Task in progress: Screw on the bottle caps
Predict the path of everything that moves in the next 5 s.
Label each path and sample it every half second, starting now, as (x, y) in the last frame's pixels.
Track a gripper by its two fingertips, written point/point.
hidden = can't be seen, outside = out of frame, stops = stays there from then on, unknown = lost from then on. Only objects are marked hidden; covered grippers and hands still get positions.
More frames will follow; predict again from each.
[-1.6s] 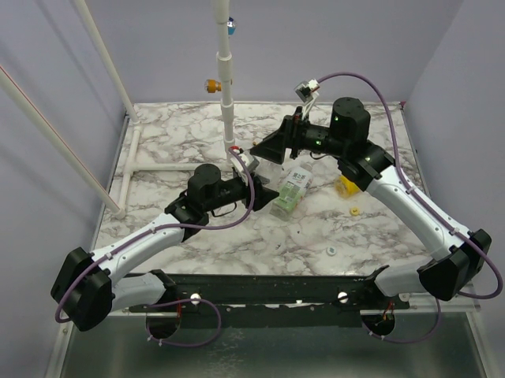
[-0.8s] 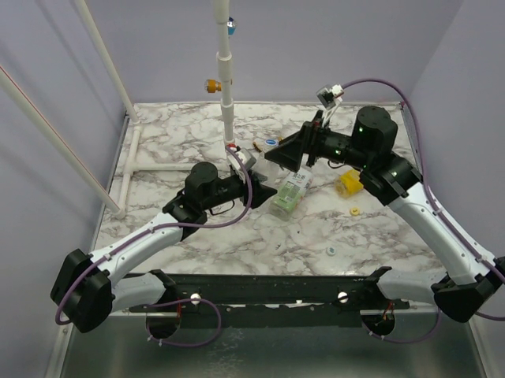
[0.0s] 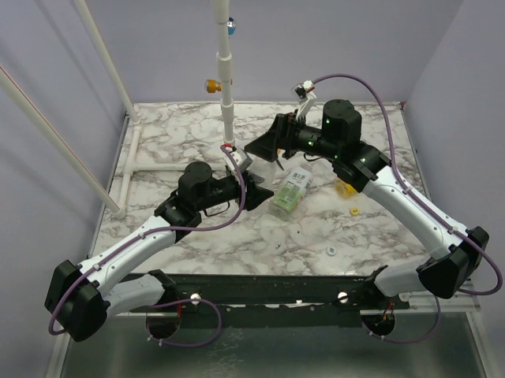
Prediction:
clear plastic bottle: (260, 178) (262, 179) (264, 179) (258, 179) (254, 181) (255, 183) (258, 181) (259, 180) (255, 180) (252, 180) (259, 193)
robot's left gripper: (266, 181)/(273, 191) (267, 181)/(275, 192) (269, 182)/(276, 192) (262, 177)/(269, 187) (259, 186)/(266, 196) (260, 186)/(267, 197) (260, 186)/(267, 197) (261, 181)/(271, 190) (258, 176)/(269, 185) (257, 186)/(264, 195) (268, 199)/(271, 209)
robot's right gripper: (245, 147)/(261, 141) (242, 144)/(258, 138) (247, 149)/(262, 142) (262, 155)/(277, 148) (258, 154)/(273, 147) (258, 153)/(269, 147) (260, 152)/(265, 150) (266, 149)/(272, 149) (262, 143)/(287, 144) (276, 147)/(288, 140) (272, 160)/(274, 152)

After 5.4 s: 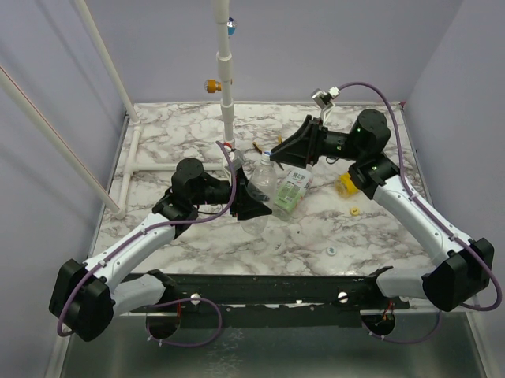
clear plastic bottle: (260, 195) (260, 195) (260, 192) (258, 182) (258, 183) (257, 185) (258, 188) (260, 191) (260, 189) (261, 182) (259, 173)
robot's left gripper: (270, 200)/(272, 209) (270, 199)/(272, 209) (269, 198)/(272, 207) (260, 184)/(269, 193) (250, 177)/(262, 185) (260, 189)/(266, 199) (268, 196)/(271, 206) (269, 196)/(272, 206) (270, 196)/(273, 206) (265, 184)/(272, 192) (256, 176)/(267, 184)
robot's right gripper: (271, 157)/(271, 152) (268, 158)/(269, 153) (264, 154)/(265, 153) (259, 149)/(263, 148) (255, 148)/(279, 148) (272, 152)/(285, 144) (266, 160)/(269, 155) (266, 159)/(267, 155) (267, 156)/(268, 154) (267, 148)/(271, 147) (261, 145)/(278, 145)

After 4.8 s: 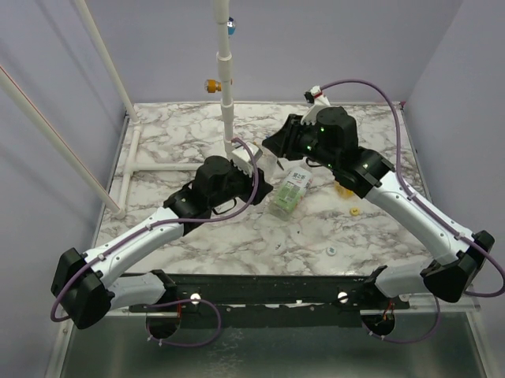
clear plastic bottle: (262, 174) (254, 171) (256, 180) (261, 187) (260, 186) (257, 174) (254, 176) (260, 187) (261, 185) (228, 200) (194, 214)
robot's left gripper: (260, 177)/(271, 184) (249, 175)/(260, 181) (265, 191)/(270, 199) (271, 193)/(273, 202) (272, 195)/(274, 203) (262, 180)/(270, 187) (260, 184)/(268, 191) (269, 196)/(273, 204) (266, 190)/(273, 197) (227, 191)/(239, 192) (197, 215)/(208, 211)
robot's right gripper: (265, 142)/(272, 142) (273, 138)/(294, 137) (274, 155)/(280, 147) (273, 153)/(275, 147) (273, 150)/(274, 148) (259, 156)/(260, 156) (268, 149)/(284, 148) (261, 150)/(267, 148) (263, 146)/(269, 146) (299, 143)/(321, 150) (309, 177)/(332, 186)

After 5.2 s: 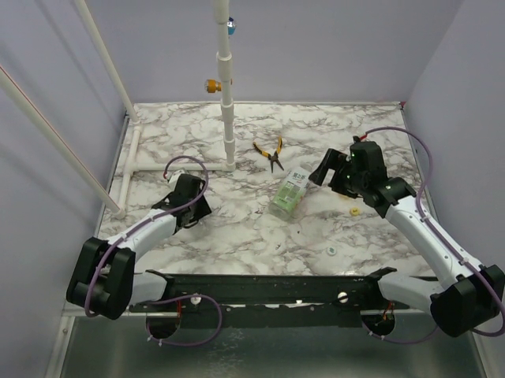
yellow bottle: (357, 179) (357, 179) (357, 179) (360, 177) (362, 175) (364, 174) (366, 164) (330, 164) (290, 168) (284, 176) (281, 182)
yellow bottle cap: (355, 211) (355, 211) (355, 211) (355, 211) (355, 211) (355, 211) (355, 211) (355, 211) (355, 211) (352, 207) (349, 202)
robot's left gripper: (194, 214)/(207, 208) (187, 214)/(209, 202) (179, 198)/(204, 187) (190, 193)/(215, 188) (200, 191)/(224, 188) (196, 191)/(220, 186) (213, 188)/(234, 184) (252, 172)/(269, 174) (281, 176)/(298, 180) (288, 174)/(300, 176) (293, 175)/(300, 176)
robot's right gripper: (312, 176)/(335, 185) (315, 176)/(338, 186) (323, 174)/(346, 189) (359, 172)/(375, 194) (363, 164)/(377, 185) (371, 157)/(384, 175) (377, 159)/(381, 165) (331, 130)/(337, 134) (289, 150)/(296, 152) (284, 153)/(290, 155) (286, 154)/(295, 157)

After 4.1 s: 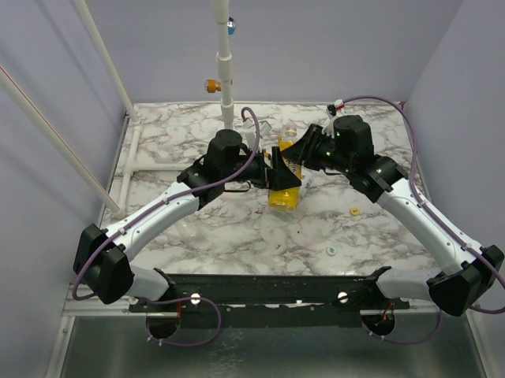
yellow bottle: (286, 172) (283, 177) (280, 183) (277, 189) (274, 195) (271, 200) (268, 206) (265, 212) (262, 217) stops
yellow bottle cap: (355, 211) (352, 206) (348, 201) (345, 195) (341, 190) (338, 185) (334, 179) (331, 174) (327, 169) (324, 165) (320, 165)
robot's left gripper: (283, 178)/(300, 181) (291, 174)/(300, 175) (292, 176)/(299, 178) (274, 182)/(282, 184) (258, 190)/(267, 197) (267, 205)/(274, 217) (265, 203)/(272, 215) (264, 202)/(272, 214) (258, 209)/(265, 222) (265, 216)/(270, 229) (264, 212)/(269, 225)
robot's right gripper: (285, 153)/(292, 155) (285, 154)/(292, 156) (284, 153)/(297, 157) (309, 157)/(334, 168) (347, 200)/(365, 212) (353, 207)/(366, 216) (353, 207)/(362, 214) (354, 210)/(359, 214) (345, 186)/(350, 189) (322, 166)/(326, 167) (289, 193)/(291, 192)

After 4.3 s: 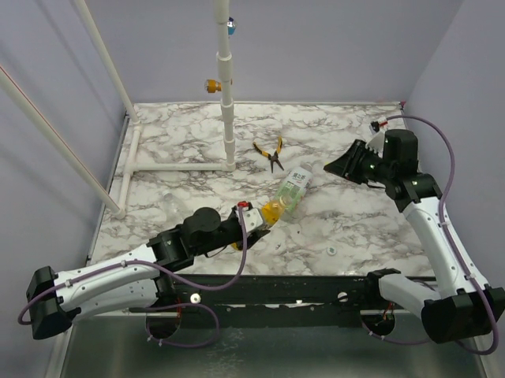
yellow bottle: (260, 221) (260, 219) (260, 217) (260, 214) (260, 212) (260, 210) (260, 207) (260, 205) (259, 203) (259, 200) (259, 198)
yellow bottle cap: (325, 165) (321, 165) (317, 165) (314, 165) (310, 165) (306, 165) (302, 165) (298, 165) (295, 165) (291, 165) (287, 165)
robot's left gripper: (264, 217)/(270, 230) (264, 212)/(270, 225) (263, 211)/(268, 224) (262, 212)/(266, 225) (261, 212)/(266, 226) (263, 211)/(268, 224) (267, 202)/(273, 214) (267, 200)/(273, 211) (264, 194)/(271, 204) (262, 192)/(269, 202) (261, 190)/(269, 200)
robot's right gripper: (328, 168)/(332, 169) (301, 183)/(304, 183) (289, 191)/(292, 190) (288, 196)/(291, 195) (289, 199)/(292, 198) (289, 198)/(292, 197) (290, 190)/(294, 189) (290, 187)/(294, 187) (285, 180)/(290, 181) (283, 177)/(288, 178) (282, 174)/(287, 176)

